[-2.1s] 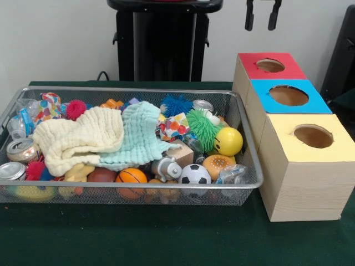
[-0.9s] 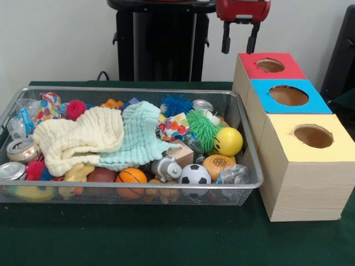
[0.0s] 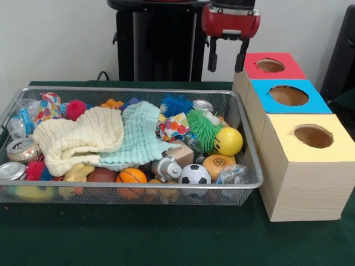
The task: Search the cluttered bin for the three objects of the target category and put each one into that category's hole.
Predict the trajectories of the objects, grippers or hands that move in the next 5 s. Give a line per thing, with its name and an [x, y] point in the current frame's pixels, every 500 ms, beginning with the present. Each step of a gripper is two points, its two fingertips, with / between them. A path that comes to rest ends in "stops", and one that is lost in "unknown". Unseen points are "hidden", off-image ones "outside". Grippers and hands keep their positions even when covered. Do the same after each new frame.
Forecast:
crumpled polka-dot paper: [174, 127] [174, 127] [174, 127] [174, 127] [173, 129] [173, 130] [174, 132] [177, 127] [191, 110] [212, 95] [236, 78]
gripper: [233, 73]/[214, 72] [215, 86]/[194, 85] [201, 101]/[180, 100] [188, 118]/[169, 117] [183, 126]/[164, 125] [184, 130]/[166, 130] [176, 135]/[176, 135] [177, 131]/[177, 131] [194, 103]/[194, 103] [221, 88]/[221, 88] [236, 75]/[236, 75]

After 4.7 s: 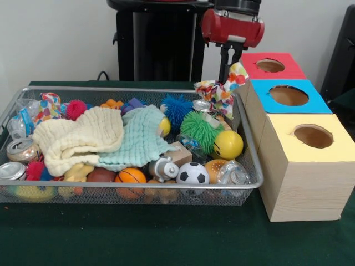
crumpled polka-dot paper: [221, 90] [245, 71] [280, 51] [308, 45] [321, 57] [320, 79] [324, 94] [331, 105] [335, 111] [334, 116] [325, 122]
gripper: [226, 85]/[226, 85] [249, 65]/[249, 65] [287, 41]/[287, 41] [314, 35]/[314, 35] [329, 51]/[329, 51] [323, 73]/[323, 73] [325, 90]/[325, 90] [334, 100]/[334, 100] [351, 98]/[351, 98] [346, 103]/[346, 103] [330, 112]/[330, 112]

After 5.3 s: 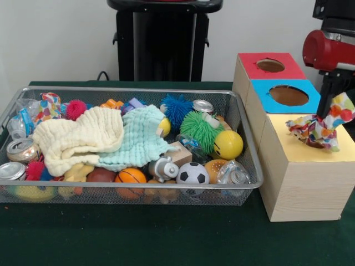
crumpled polka-dot paper: [320, 126] [316, 132] [311, 135] [310, 134] [311, 135] [314, 138] [316, 143] [317, 142] [321, 138] [327, 132] [326, 132]
gripper: [325, 117]/[325, 117] [316, 126]/[316, 126] [307, 134]/[307, 134] [305, 132]/[305, 132] [307, 137]/[307, 137] [308, 150]/[308, 150] [303, 159]/[303, 159] [303, 158]/[303, 158] [310, 146]/[310, 146] [329, 129]/[329, 129] [326, 130]/[326, 130]

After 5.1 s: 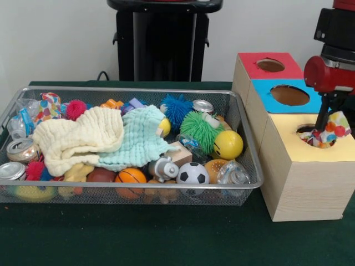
gripper: [323, 131]/[323, 131] [324, 133]/[305, 132] [325, 131]/[305, 130] [332, 123]/[312, 122] [330, 103]/[310, 100] [316, 88]/[295, 84] [275, 80]/[254, 73] [225, 87]/[204, 80] [201, 88]/[181, 81] [178, 86]/[159, 79] [155, 86]/[136, 79]

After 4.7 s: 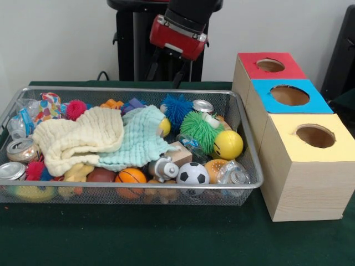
gripper: [169, 87]/[151, 79] [150, 85]/[132, 78] [143, 85]/[125, 78] [135, 83]/[118, 76] [112, 86]/[95, 80] [119, 89]/[101, 84] [122, 89]/[104, 85] [113, 87]/[94, 83] [99, 92]/[81, 88] [88, 96]/[69, 92] [81, 100]/[60, 96]

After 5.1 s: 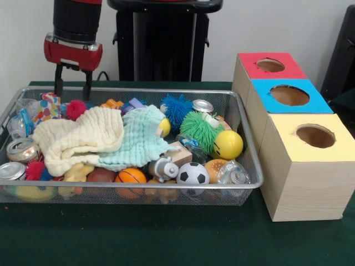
gripper: [78, 101]/[58, 97] [63, 105]/[42, 101] [58, 111]/[37, 107] [69, 118]/[49, 114] [74, 120]/[55, 117] [72, 118]/[53, 115] [73, 119]/[54, 116] [74, 118]/[55, 116] [66, 114]/[47, 111] [57, 110]/[38, 106] [54, 119]/[36, 115]

